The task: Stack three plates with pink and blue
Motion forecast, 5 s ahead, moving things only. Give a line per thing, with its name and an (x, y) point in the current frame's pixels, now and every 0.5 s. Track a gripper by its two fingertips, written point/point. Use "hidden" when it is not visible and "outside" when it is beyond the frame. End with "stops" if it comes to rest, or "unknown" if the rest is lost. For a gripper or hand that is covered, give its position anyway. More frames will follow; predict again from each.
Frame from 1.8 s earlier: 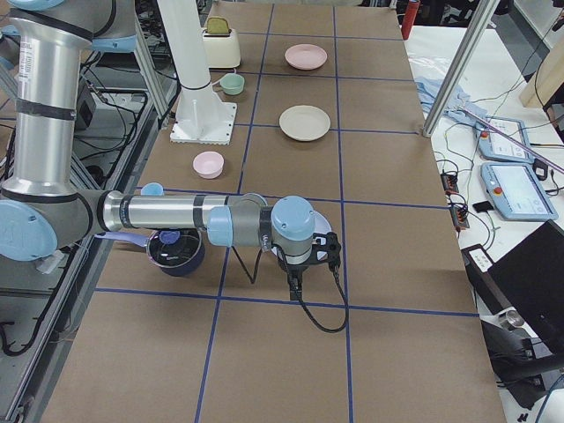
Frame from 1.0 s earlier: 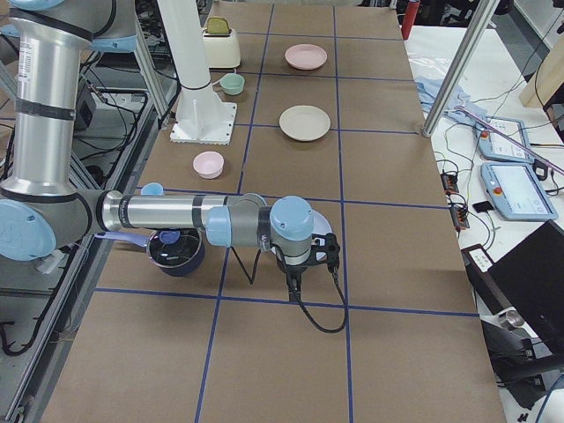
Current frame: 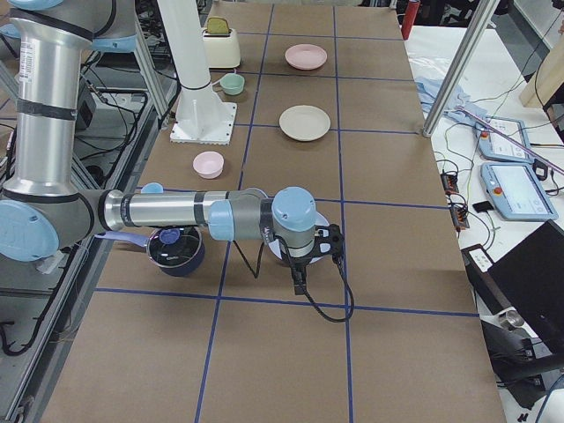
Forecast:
pink plate: (306, 56) (306, 56) (306, 56) (306, 56) (306, 56) (305, 55) (303, 54) (309, 56) (314, 59) (311, 69) (307, 80)
robot's left gripper: outside/(317, 6) (307, 20)/(306, 25) (302, 35)/(302, 41) (301, 46)/(300, 51) (299, 51)/(299, 53) (300, 50)/(300, 50) (303, 44)/(303, 44) (308, 43)/(308, 43) (308, 56)/(308, 56) (301, 73)/(301, 73) (298, 78)/(298, 78)
robot's right gripper: (297, 257)/(300, 288) (298, 256)/(298, 288) (300, 254)/(301, 286) (299, 254)/(300, 286) (300, 254)/(300, 285) (300, 248)/(301, 279) (302, 242)/(305, 272) (310, 234)/(313, 260) (310, 241)/(312, 266) (307, 246)/(309, 270) (300, 250)/(301, 270)

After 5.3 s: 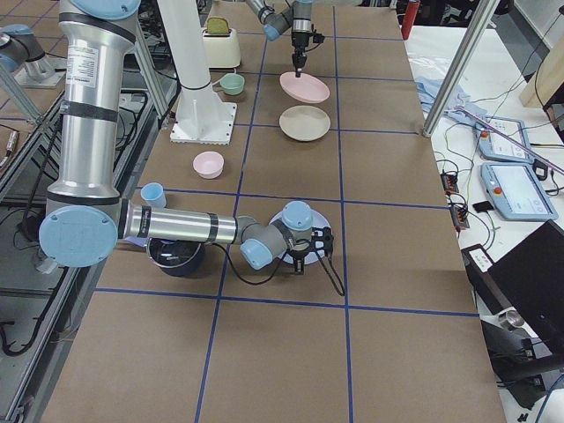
pink plate: (304, 87) (303, 95) (304, 108) (305, 121) stops
blue plate: (300, 235) (298, 234) (301, 226) (305, 218) (312, 201) (318, 182) (316, 160) (312, 138) (307, 117) stops
robot's left gripper: (296, 80)/(296, 80) (295, 87)/(295, 87) (296, 99)/(297, 99) (297, 102)/(298, 102) (296, 93)/(303, 95) (303, 77)/(308, 81) (307, 60)/(309, 66) (311, 50)/(310, 56) stops
robot's right gripper: (299, 256)/(299, 270) (298, 261)/(298, 264) (302, 251)/(302, 253) (306, 243)/(306, 244) (311, 230)/(311, 231) (318, 201)/(318, 202) (323, 166)/(323, 167) (314, 136)/(314, 137) (300, 131)/(300, 132) (299, 131)/(299, 132) (310, 127)/(308, 139)

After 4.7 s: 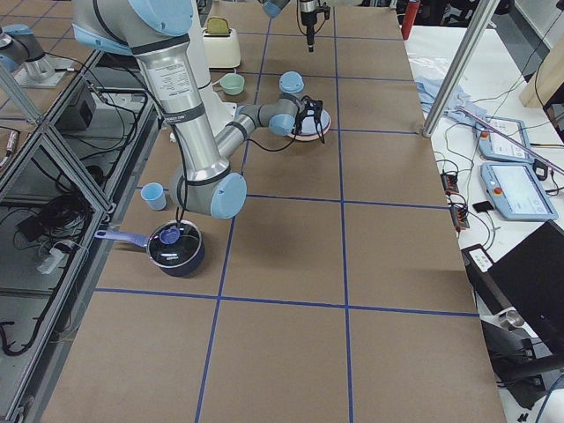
robot's left gripper: (311, 47)/(310, 54) (312, 43)/(311, 50) (317, 18)/(312, 26) outside/(314, 8) outside/(313, 8) outside/(310, 7) outside/(308, 1) stops
robot's right gripper: (302, 130)/(301, 133) (316, 127)/(312, 143) (316, 146)/(316, 165) (305, 189)/(309, 210) (302, 213)/(303, 237) (303, 233)/(301, 259) (303, 250)/(300, 279) (299, 267)/(296, 298) stops

